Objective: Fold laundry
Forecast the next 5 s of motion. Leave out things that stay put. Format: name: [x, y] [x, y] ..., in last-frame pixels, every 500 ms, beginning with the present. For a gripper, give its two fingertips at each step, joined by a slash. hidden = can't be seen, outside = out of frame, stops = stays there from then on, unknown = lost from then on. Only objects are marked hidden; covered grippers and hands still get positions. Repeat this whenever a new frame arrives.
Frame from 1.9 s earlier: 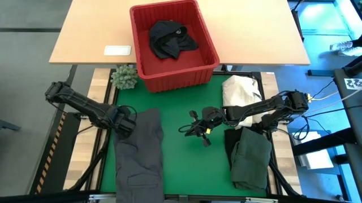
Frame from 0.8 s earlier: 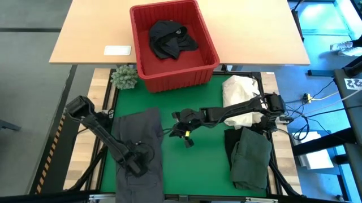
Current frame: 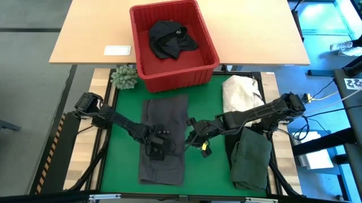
left gripper: [162, 139]/[161, 142] [161, 146]/[159, 149] [160, 163]/[158, 166] [148, 160]/[147, 162] [139, 156]/[137, 158] [134, 155]/[132, 159] [135, 161]/[131, 166] [136, 164]/[131, 169] [134, 166]/[131, 170] [133, 167]/[130, 171] [132, 169]/[130, 172]
right gripper: [187, 140]/[188, 144] [185, 130]/[186, 133] [182, 109]/[182, 112] [186, 111]/[187, 114] [190, 136]/[191, 139] [190, 126]/[191, 131] [188, 127]/[190, 131] [187, 145]/[189, 150] [190, 147]/[192, 151] [194, 144]/[195, 147] [197, 140]/[199, 143]

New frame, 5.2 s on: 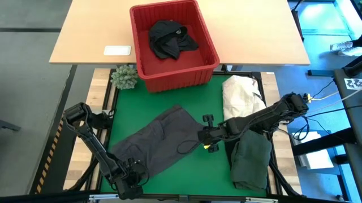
dark grey trousers: [158, 145] [158, 145] [158, 146] [158, 146] [161, 146] [166, 145] stops
left gripper: [132, 169]/[130, 172] [134, 157]/[130, 161] [131, 151]/[129, 155] [132, 150]/[131, 153] [141, 153]/[140, 156] [149, 153]/[148, 156] [146, 153]/[145, 160] [153, 155]/[151, 160] [157, 151]/[156, 154] [157, 149]/[156, 152] [153, 156]/[152, 159]
right gripper: [199, 139]/[200, 142] [194, 139]/[196, 143] [191, 138]/[192, 142] [189, 130]/[189, 132] [187, 112]/[187, 115] [189, 109]/[189, 112] [193, 138]/[194, 141] [186, 149]/[187, 151] [180, 145]/[181, 148] [181, 148]/[182, 151] [186, 159]/[187, 161]

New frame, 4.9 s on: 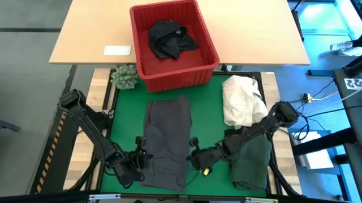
right gripper: [186, 157]/[187, 160] [184, 164]/[185, 167] [182, 164]/[183, 166] [182, 170]/[183, 173] [180, 171]/[181, 173] [182, 175]/[184, 182] [179, 171]/[181, 177] [174, 164]/[177, 168] [171, 158]/[173, 160] [170, 156]/[172, 158] [169, 154]/[171, 156]

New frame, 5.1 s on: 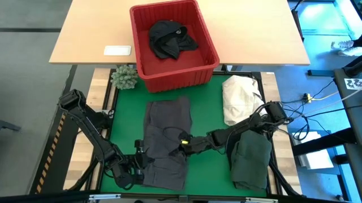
left gripper: [154, 159]/[153, 162] [156, 158]/[154, 161] [153, 159]/[152, 164] [149, 161]/[148, 170] [146, 169]/[147, 178] [143, 178]/[145, 187] [146, 177]/[149, 187] [148, 180]/[154, 190] [143, 177]/[146, 187] [140, 176]/[143, 185] [139, 175]/[141, 184]
right gripper: [169, 153]/[170, 156] [167, 154]/[168, 157] [169, 160]/[170, 163] [174, 169]/[175, 172] [178, 175]/[180, 178] [182, 181]/[184, 185] [184, 181]/[185, 185] [185, 186]/[187, 189] [183, 181]/[188, 190] [181, 178]/[187, 189] [180, 175]/[186, 187]

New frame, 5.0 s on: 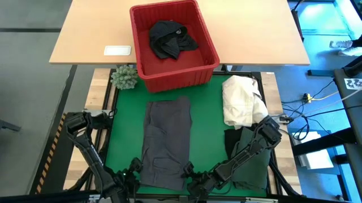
dark grey trousers: [166, 144] [166, 144] [166, 144] [165, 144] [165, 144] [165, 145] [165, 145] [164, 148] [161, 153] [160, 153] [159, 150]
left gripper: [139, 175]/[141, 184] [141, 176]/[143, 182] [144, 176]/[145, 180] [139, 174]/[140, 176] [139, 173]/[139, 176] [143, 174]/[144, 179] [145, 176]/[147, 180] [144, 179]/[145, 182] [142, 184]/[142, 187] [140, 181]/[140, 183] [139, 179]/[139, 181]
right gripper: [180, 175]/[186, 187] [180, 174]/[185, 186] [179, 172]/[183, 185] [177, 170]/[182, 182] [176, 170]/[180, 182] [174, 170]/[179, 182] [175, 175]/[178, 181] [176, 180]/[178, 183] [176, 184]/[178, 186] [175, 179]/[176, 182] [177, 172]/[177, 174]

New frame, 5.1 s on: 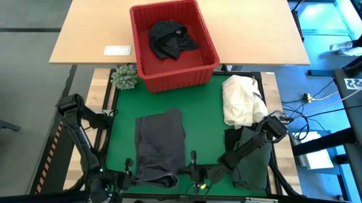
dark grey trousers: [159, 150] [159, 140] [160, 130] [161, 122] [161, 118] [163, 139] [164, 154] [166, 138] [167, 126] [168, 134] [169, 140]
left gripper: [139, 178]/[139, 180] [139, 153]/[139, 156] [143, 131]/[143, 134] [144, 125]/[144, 127] [145, 120]/[145, 122] [144, 139]/[144, 141] [144, 151]/[144, 153] [147, 133]/[147, 136] [150, 120]/[150, 122] [151, 125]/[151, 127] [152, 129]/[152, 132]
right gripper: [177, 170]/[178, 173] [179, 147]/[179, 149] [178, 130]/[178, 132] [176, 120]/[176, 122] [176, 116]/[176, 118] [181, 143]/[181, 145] [185, 160]/[185, 162] [183, 138]/[183, 140] [180, 123]/[180, 125] [181, 128]/[181, 131] [183, 134]/[183, 136]

